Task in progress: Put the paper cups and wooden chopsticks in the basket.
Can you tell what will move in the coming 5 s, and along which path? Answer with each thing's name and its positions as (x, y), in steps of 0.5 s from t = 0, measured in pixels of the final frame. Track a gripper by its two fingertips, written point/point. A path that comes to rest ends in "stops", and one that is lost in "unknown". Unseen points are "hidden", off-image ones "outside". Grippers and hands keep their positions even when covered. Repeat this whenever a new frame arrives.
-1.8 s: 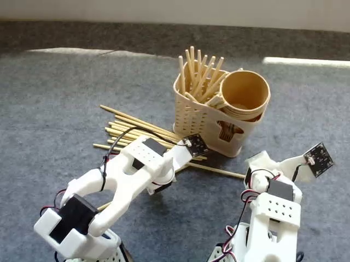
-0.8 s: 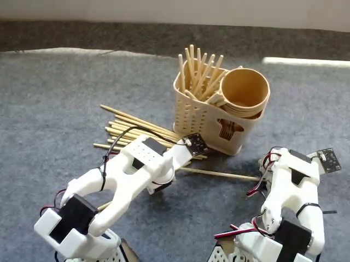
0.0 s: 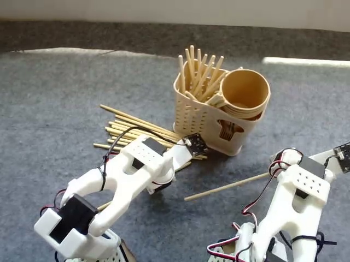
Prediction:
wooden chopstick: (235, 185) (238, 196) (249, 200) (271, 159) (266, 85) (250, 55) (235, 35) (224, 52) (212, 66) (203, 82) (203, 82)
wooden chopstick: (143, 187) (143, 187) (143, 187) (143, 187) (143, 187) hidden hidden (133, 173) (130, 170) (125, 167) (114, 158)
left gripper: (154, 178)/(157, 182) (154, 178)/(157, 182) (154, 178)/(157, 182) (154, 178)/(157, 182) (154, 178)/(157, 182) (149, 173)/(152, 177) (144, 169)/(147, 172) (140, 163)/(144, 167) (137, 159)/(141, 163) (132, 155)/(136, 159) (119, 144)/(124, 147)
right gripper: (276, 174)/(276, 170) (281, 175)/(281, 170) (289, 167)/(289, 162) (313, 128)/(316, 125) (309, 41)/(316, 45) (287, 18)/(294, 20) (266, 1)/(273, 1) (250, 4)/(256, 7) (230, 25)/(236, 26) (223, 47)/(230, 47) (215, 116)/(223, 112)

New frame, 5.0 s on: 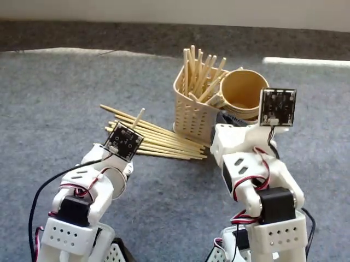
wooden chopstick: (114, 158) (113, 141) (106, 112) (145, 93) (177, 71) (193, 64) (197, 76) (198, 81) stops
left gripper: (119, 144)/(124, 147) (115, 129)/(120, 131) (101, 97)/(108, 98) (140, 78)/(148, 80) (174, 57)/(183, 59) (193, 51)/(201, 54) (199, 60)/(209, 65) (172, 63)/(183, 68) (123, 92)/(136, 96) (81, 125)/(94, 127) (77, 146)/(90, 146)
right gripper: (215, 116)/(223, 112) (206, 152)/(213, 150) (197, 166)/(205, 165) (185, 163)/(192, 162) (185, 165)/(192, 164) (185, 165)/(192, 164) (185, 165)/(192, 164) (185, 165)/(192, 164) (185, 167)/(193, 166) (186, 169)/(193, 167) (188, 168)/(196, 166)

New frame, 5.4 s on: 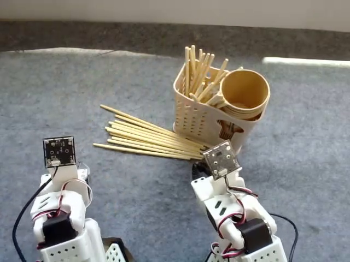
wooden chopstick: (142, 151) (142, 151) (142, 151) (142, 151) (141, 153) (140, 158) (142, 158) (143, 158) (140, 146) (148, 115) (164, 95)
right gripper: (194, 165)/(201, 163) (168, 156)/(174, 152) (144, 148)/(151, 143) (145, 160)/(153, 153) (148, 161)/(153, 153) (148, 163)/(151, 158) (148, 164)/(152, 160) (149, 165)/(152, 161) (147, 155)/(151, 152) (150, 127)/(156, 124) (164, 107)/(171, 105)

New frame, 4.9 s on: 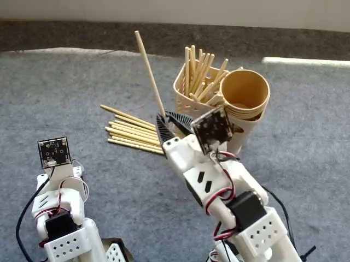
wooden chopstick: (159, 101) (185, 69) (198, 49) (197, 59) (207, 89) (210, 94) stops
right gripper: (160, 115)/(166, 112) (182, 77)/(190, 77) (192, 54)/(200, 55) (190, 54)/(199, 52) (194, 53)/(208, 48) (199, 62)/(213, 56) (167, 101)/(180, 93) (148, 132)/(159, 125) (138, 148)/(148, 139) (141, 151)/(150, 141) (142, 153)/(150, 142)

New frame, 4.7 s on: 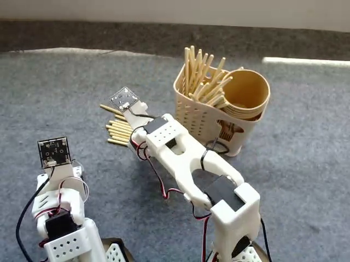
wooden chopstick: (154, 151) (154, 154) (154, 154) (153, 158) (153, 155) (155, 156) (156, 156) (161, 165) (163, 168) (163, 170) (163, 173)
wooden chopstick: (159, 148) (157, 151) (157, 151) (153, 155) (153, 152) (155, 152) (156, 152) (161, 160) (162, 163) (162, 165) (161, 166)
wooden chopstick: (156, 144) (155, 146) (155, 146) (154, 150) (154, 150) (155, 150) (156, 150) (161, 157) (163, 160) (163, 161) (163, 163)
right gripper: (142, 152)/(150, 141) (142, 154)/(150, 143) (143, 155)/(150, 144) (143, 156)/(148, 148) (144, 153)/(149, 146) (147, 152)/(151, 146) (149, 151)/(154, 146) (151, 155)/(156, 151) (152, 157)/(157, 152) stops

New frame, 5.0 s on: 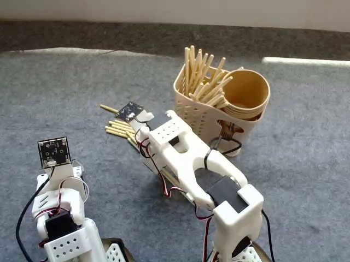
wooden chopstick: (163, 163) (162, 156) (162, 133) (162, 109) (195, 43) (197, 27) (193, 38) (190, 57) (188, 75) (187, 83) (187, 83)
right gripper: (153, 157)/(157, 153) (153, 150)/(156, 146) (155, 129)/(161, 126) (158, 109)/(165, 106) (192, 33)/(200, 32) (193, 21)/(201, 21) (188, 39)/(197, 37) (184, 58)/(195, 54) (179, 77)/(193, 70) (165, 106)/(180, 99) (151, 139)/(164, 131)

